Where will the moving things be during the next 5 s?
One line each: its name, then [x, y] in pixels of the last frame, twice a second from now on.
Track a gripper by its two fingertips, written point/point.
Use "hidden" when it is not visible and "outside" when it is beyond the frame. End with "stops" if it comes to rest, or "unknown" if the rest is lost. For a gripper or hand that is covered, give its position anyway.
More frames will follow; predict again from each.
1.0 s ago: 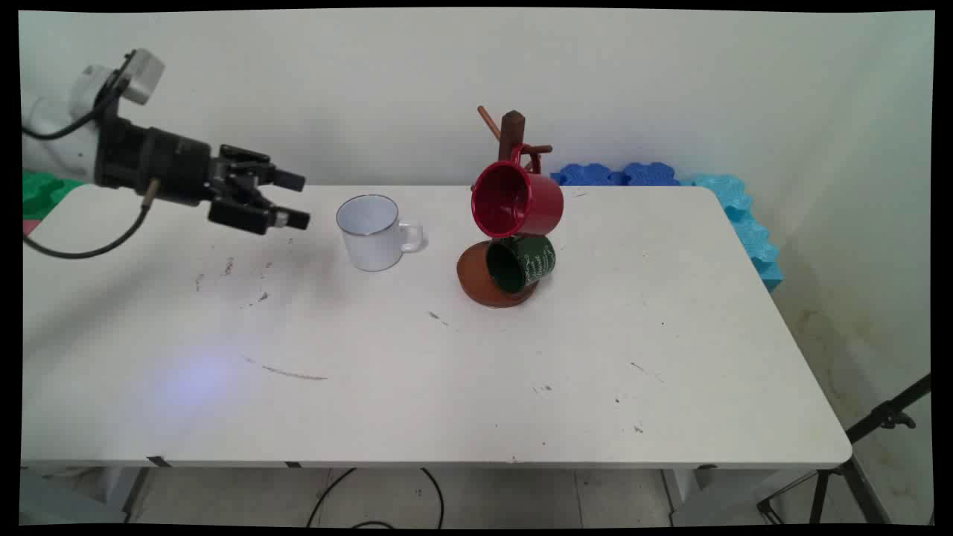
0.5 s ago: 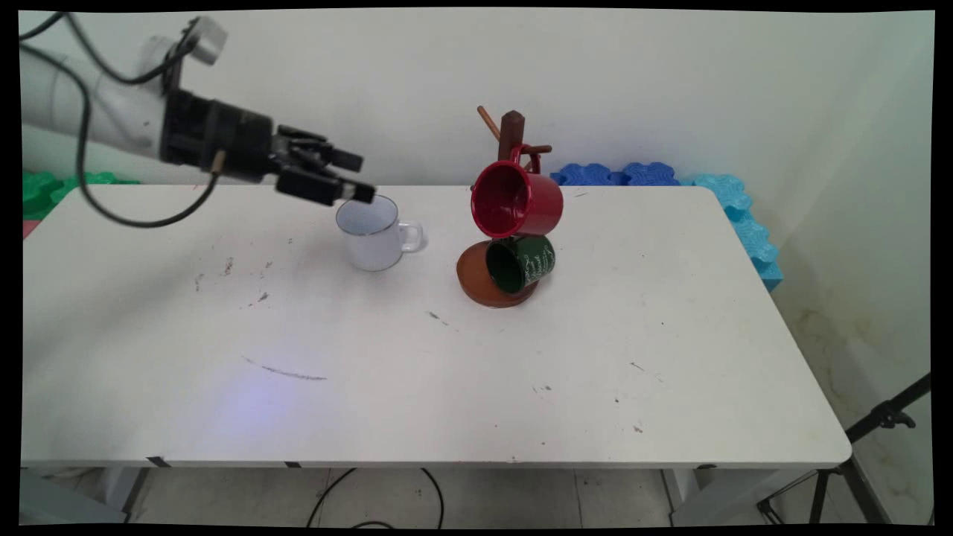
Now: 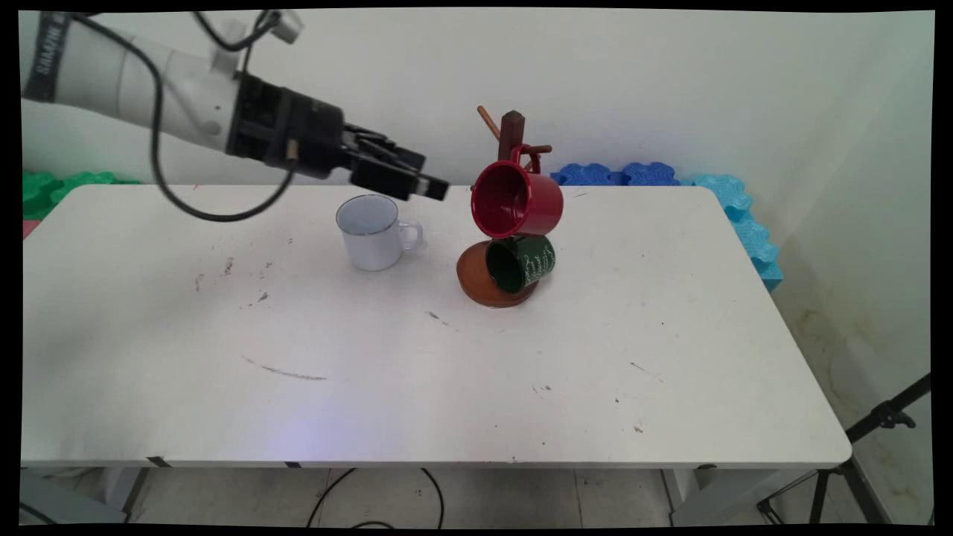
red mug: [517, 197] [517, 197] [517, 197] [517, 197] [517, 197] [518, 195] [522, 191] [525, 186] [542, 183] [544, 182] [503, 178]
black robot gripper: [447, 191]/[424, 162] [517, 198]/[479, 169] [543, 213]/[500, 183] [555, 221]/[513, 191] [562, 223]/[523, 195] [560, 220]/[528, 197] [556, 216]/[534, 200] [551, 212]/[540, 202] [569, 210]/[559, 203] [573, 212]/[562, 205] [530, 213]/[521, 205]

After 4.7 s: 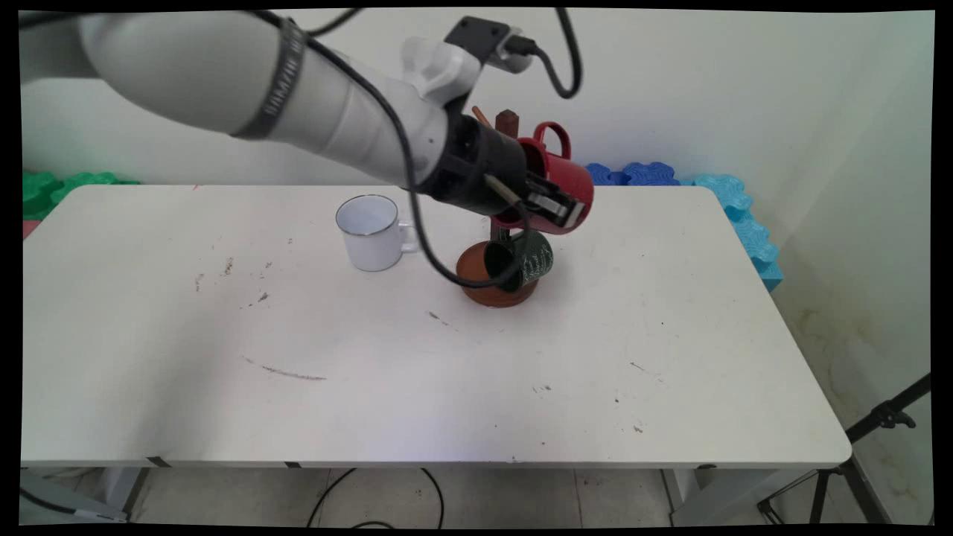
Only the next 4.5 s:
red mug: [543, 182] [483, 177] [423, 172] [332, 203] [292, 237] [304, 257] [335, 275] [357, 285] [369, 292] [375, 296]
black robot gripper: [572, 213]/[561, 205] [509, 213]/[501, 205] [446, 213]/[441, 204] [341, 248]/[342, 237] [293, 279]/[296, 268] [303, 294]/[304, 284] [333, 309]/[335, 299] [353, 316]/[355, 306] [361, 323]/[363, 312] [365, 326]/[368, 316]

